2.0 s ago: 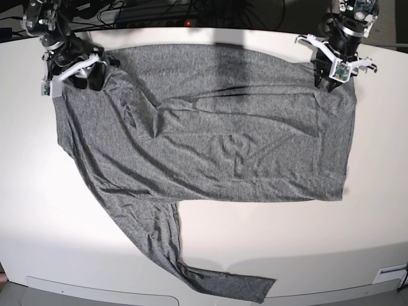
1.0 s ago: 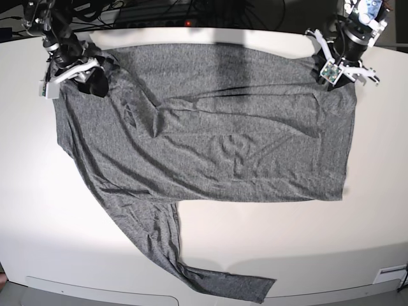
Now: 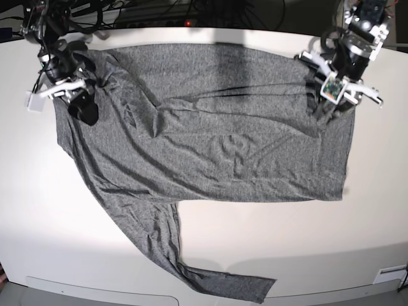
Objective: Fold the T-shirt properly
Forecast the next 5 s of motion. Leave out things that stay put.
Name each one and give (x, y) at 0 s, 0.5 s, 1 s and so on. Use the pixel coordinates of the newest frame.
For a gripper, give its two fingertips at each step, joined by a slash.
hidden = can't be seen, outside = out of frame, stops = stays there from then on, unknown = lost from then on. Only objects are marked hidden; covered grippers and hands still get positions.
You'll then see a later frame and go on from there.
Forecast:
robot's left gripper: (322, 120)/(312, 114) (318, 194)/(306, 191) (328, 224)/(318, 223) (351, 227)/(341, 226) (357, 231)/(332, 230) (353, 212)/(328, 215) (344, 225)/(320, 222) (351, 212)/(327, 209) (347, 199)/(324, 199) (342, 195)/(319, 194) (337, 194)/(331, 194)
robot's right gripper: (98, 130)/(88, 129) (118, 185)/(105, 185) (157, 183)/(143, 187) (157, 180)/(143, 184) (157, 180)/(143, 184) (157, 180)/(143, 184) (157, 180)/(143, 184) (158, 178)/(144, 181) stops

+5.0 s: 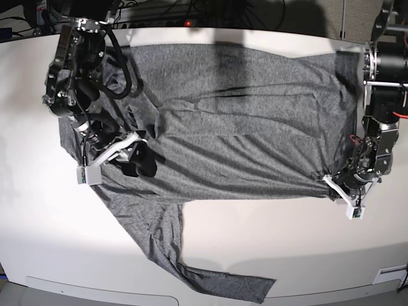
robot's right gripper: (158, 177)/(145, 181) (148, 186)/(133, 190) (170, 220)/(156, 224) (161, 201)/(148, 204) (177, 205)/(164, 209) (172, 197)/(158, 200) (168, 199)/(163, 200) (164, 210)/(143, 214) (108, 207)/(89, 205) (123, 211)/(103, 212) (120, 203)/(106, 203)

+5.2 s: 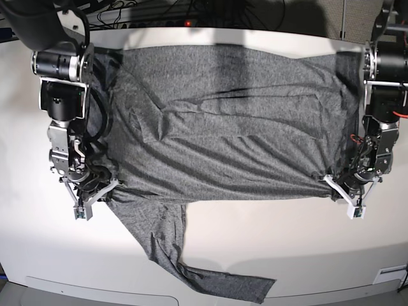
grey long-sleeved T-shirt: (204, 136) (206, 146) (207, 145) (207, 140) (206, 137) (204, 131) (203, 129) (204, 126) (204, 125) stops
robot's left gripper: (335, 195)/(334, 195) (340, 215)/(339, 215) (345, 216)/(343, 216) (353, 196)/(352, 196) (357, 199)/(355, 199) (367, 171)/(365, 170) (361, 159)/(360, 158) (371, 142)/(370, 141) (370, 132)/(369, 132) (372, 121)/(370, 120) (378, 121)/(368, 115)
robot's right gripper: (112, 202)/(109, 202) (103, 216)/(102, 216) (112, 218)/(112, 218) (112, 196)/(111, 197) (110, 189)/(109, 190) (96, 162)/(96, 163) (98, 150)/(98, 150) (100, 135)/(100, 135) (102, 128)/(101, 128) (102, 126)/(101, 126) (106, 120)/(98, 123)

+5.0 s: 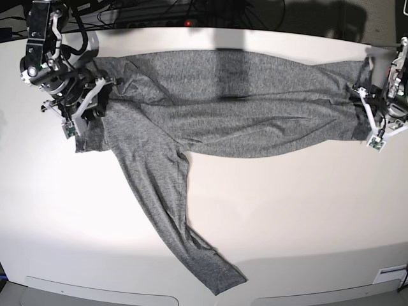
grey long-sleeved T-shirt: (205, 122) (205, 122) (205, 122) (205, 122) (207, 123) (209, 125) (210, 128) stops
robot's left gripper: (378, 121)/(368, 115) (393, 153)/(383, 148) (373, 124)/(362, 120) (381, 147)/(369, 142) (353, 119)/(342, 116) (355, 122)/(344, 119) (352, 128)/(342, 125) (345, 170)/(333, 167) (347, 138)/(336, 135) (345, 164)/(333, 160) (345, 171)/(332, 167)
robot's right gripper: (106, 120)/(98, 123) (111, 121)/(94, 128) (115, 126)/(99, 133) (120, 161)/(103, 166) (152, 147)/(136, 149) (155, 147)/(140, 149) (159, 160)/(144, 162) (152, 240)/(135, 242) (171, 248)/(157, 247) (176, 224)/(162, 225) (218, 192)/(205, 195)

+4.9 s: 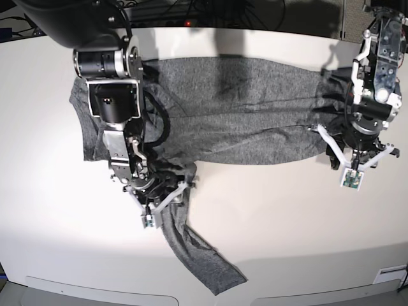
grey long-sleeved T-shirt: (212, 128) (214, 124) (212, 120) stops
robot's right gripper: (201, 199)/(187, 202) (213, 160)/(200, 165) (201, 204)/(187, 211) (190, 242)/(175, 244) (220, 204)/(205, 209) (266, 169)/(257, 181) (213, 178)/(201, 188) (220, 229)/(206, 235) (215, 241)/(200, 246) (224, 229)/(209, 235) (241, 200)/(227, 207)

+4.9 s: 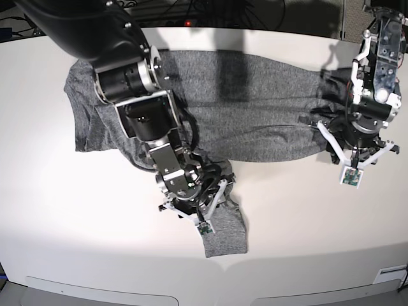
grey long-sleeved T-shirt: (213, 119) (217, 117) (217, 117) (218, 117) (218, 117) (218, 117) (222, 117) stops
robot's left gripper: (346, 165)/(333, 161) (346, 165)/(333, 161) (346, 188)/(332, 184) (348, 208)/(335, 206) (269, 219)/(259, 218) (276, 208)/(266, 205) (293, 206)/(283, 203) (313, 203)/(303, 202) (313, 203)/(303, 202) (313, 203)/(303, 202) (309, 204)/(309, 204)
robot's right gripper: (232, 204)/(218, 210) (273, 166)/(263, 178) (289, 204)/(278, 216) (205, 254)/(190, 257) (131, 218)/(117, 219) (137, 215)/(124, 216) (137, 218)/(124, 219) (178, 201)/(165, 204) (182, 175)/(170, 180) (182, 179)/(181, 180) (181, 179)/(181, 179)

